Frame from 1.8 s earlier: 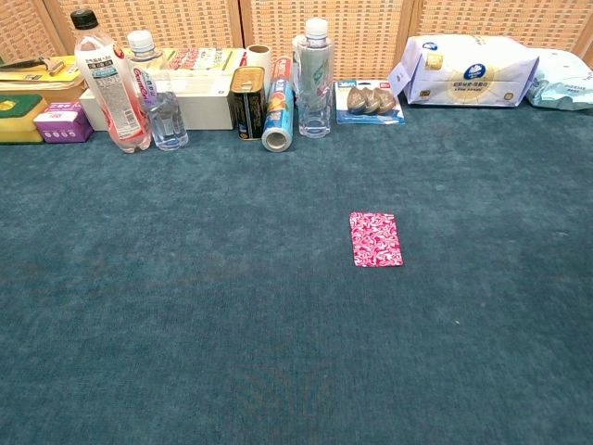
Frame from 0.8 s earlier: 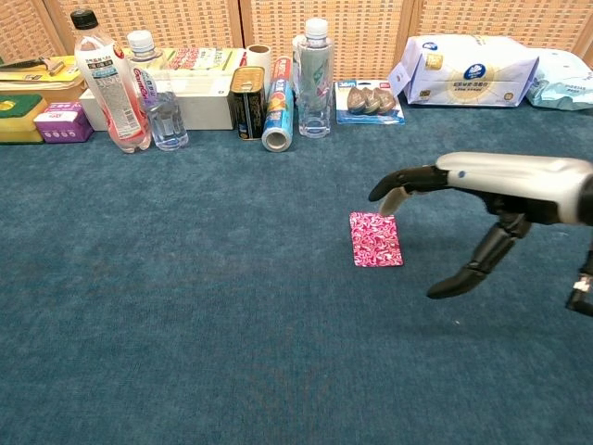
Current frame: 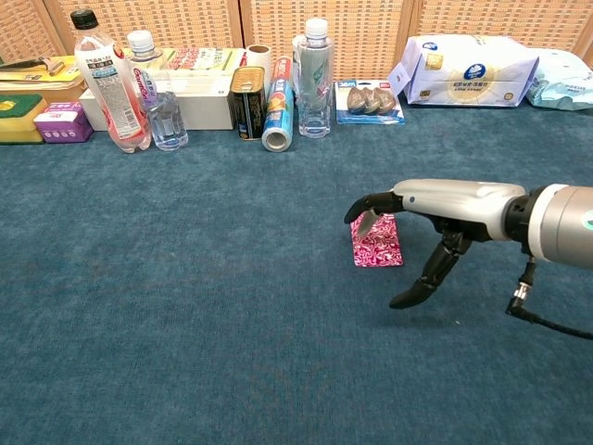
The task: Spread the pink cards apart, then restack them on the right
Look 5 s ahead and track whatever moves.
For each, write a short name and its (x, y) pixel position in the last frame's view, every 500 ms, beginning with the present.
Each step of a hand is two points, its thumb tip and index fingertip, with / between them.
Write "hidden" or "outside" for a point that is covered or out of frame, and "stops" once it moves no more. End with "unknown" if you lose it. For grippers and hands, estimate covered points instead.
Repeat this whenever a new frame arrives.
pink patterned card: (375, 239) (387, 235) (410, 223) (432, 211) (448, 204) (448, 204) (448, 204) (451, 203) stops
pink patterned card: (375, 239) (381, 237) (391, 232) (395, 229) (395, 229) (395, 229) (400, 230) (419, 233) (448, 238) (453, 240) (453, 240)
black and silver robot hand: (391, 306)/(346, 221) (399, 306)/(357, 226) (419, 288)/(381, 214) (441, 262)/(410, 194) (451, 238)/(426, 176) (414, 253)/(386, 193) (408, 281)/(375, 223) (442, 291)/(406, 235) (483, 299)/(442, 239) (497, 304)/(450, 240) (491, 296)/(446, 233)

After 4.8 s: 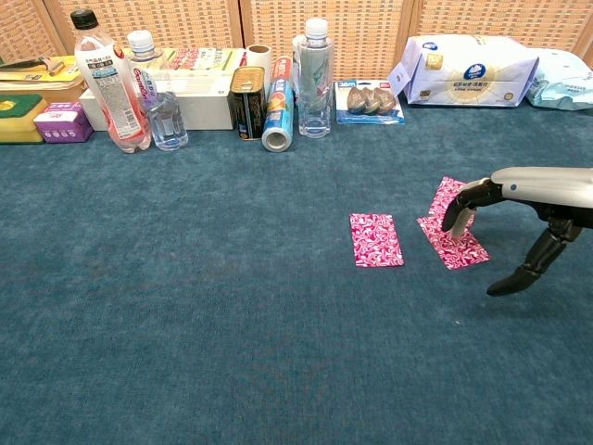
pink patterned card: (453, 240) (453, 240) (455, 249) (454, 269) stops
black and silver robot hand: (488, 292)/(444, 230) (494, 301)/(449, 238) (500, 323)/(450, 256) (503, 341)/(443, 264) (494, 297)/(440, 216) (477, 301)/(433, 224) (475, 303)/(434, 228) (475, 307)/(435, 231) (469, 307)/(432, 234) (467, 306)/(430, 238) (468, 306)/(431, 241)

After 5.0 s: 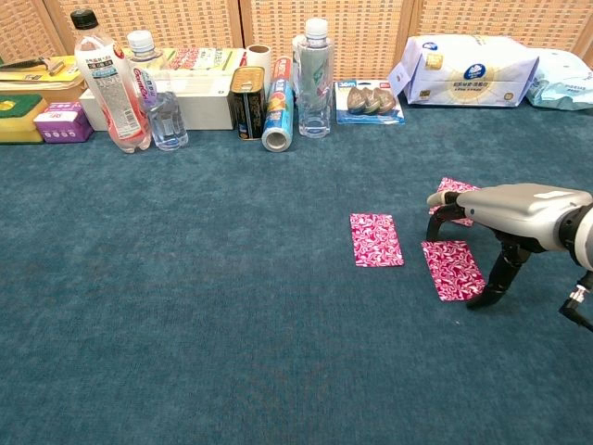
pink patterned card: (455, 271) (453, 272) (452, 239) (458, 199) (452, 189) (455, 192) (457, 194) (453, 195) (459, 194) (459, 195) (456, 198)
black and silver robot hand: (468, 306)/(431, 241) (468, 301)/(430, 241) (467, 267)/(435, 210) (469, 218)/(448, 173) (458, 205)/(444, 167) (461, 208)/(449, 171) (463, 210)/(451, 174) (460, 212)/(447, 176) (464, 211)/(451, 173) (463, 212)/(449, 169) (458, 211)/(443, 165)

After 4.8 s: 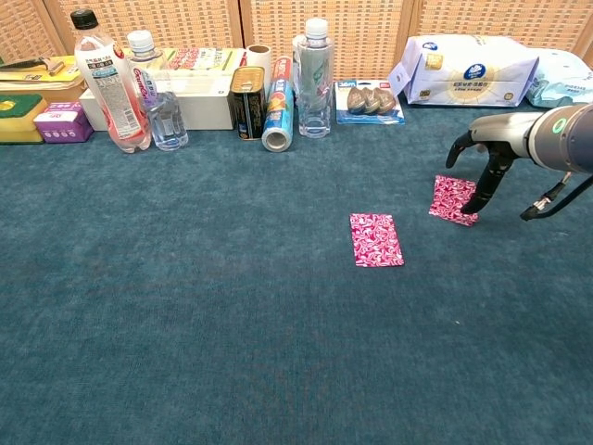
pink patterned card: (376, 240) (376, 240) (376, 240) (376, 240) (376, 240) (376, 240) (376, 240) (376, 240) (378, 242) (379, 243) (389, 229)
black and silver robot hand: (462, 211)/(448, 166) (451, 211)/(435, 164) (405, 240)/(384, 187) (379, 259)/(355, 201) (383, 264)/(357, 201) (388, 270)/(359, 200) (389, 272)/(361, 205) (385, 275)/(360, 211) (382, 273)/(360, 215) (381, 269)/(362, 215) (391, 253)/(373, 202)

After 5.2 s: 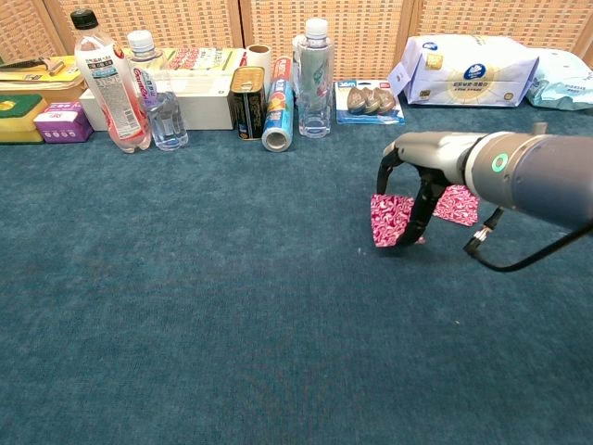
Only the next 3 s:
pink patterned card: (396, 221) (428, 200) (456, 190) (459, 196) (457, 193) (458, 192) (456, 197)
black and silver robot hand: (397, 244)/(380, 194) (431, 222)/(414, 175) (458, 210)/(443, 167) (462, 215)/(448, 174) (458, 212)/(444, 170) (458, 212)/(445, 169) (456, 212)/(441, 161)

